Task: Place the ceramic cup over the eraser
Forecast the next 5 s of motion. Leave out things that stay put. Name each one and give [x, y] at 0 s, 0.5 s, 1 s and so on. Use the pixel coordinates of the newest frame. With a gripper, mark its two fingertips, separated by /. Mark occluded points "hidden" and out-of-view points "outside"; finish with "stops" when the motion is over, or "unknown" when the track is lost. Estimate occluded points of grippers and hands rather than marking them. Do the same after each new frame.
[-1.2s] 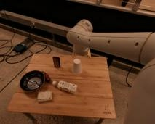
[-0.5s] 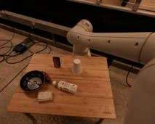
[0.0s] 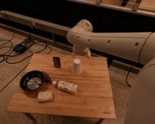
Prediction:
robot's right gripper: [74, 58]/[89, 58] [74, 58]/[89, 58] [74, 58]/[89, 58] [74, 57]/[89, 58] [72, 58]/[87, 58] [68, 60]/[82, 59] [70, 59]/[82, 58] [72, 61]/[84, 60] [72, 63]/[84, 63] [73, 64]/[83, 64] [77, 64]/[79, 64]

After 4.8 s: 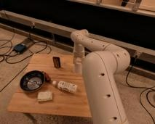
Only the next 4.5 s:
white ceramic cup: [78, 66] [76, 64] [72, 57] [67, 54] [61, 55] [56, 56] [55, 56] [55, 57] [55, 58] [56, 60]
robot's right gripper: [76, 64]/[81, 64] [77, 61]/[78, 61] [74, 54]/[75, 54] [67, 51]/[68, 51] [61, 52]/[62, 52] [56, 53]/[57, 52] [55, 53]/[56, 53] [52, 55]/[57, 53] [47, 58]/[60, 52] [48, 61]/[60, 54]

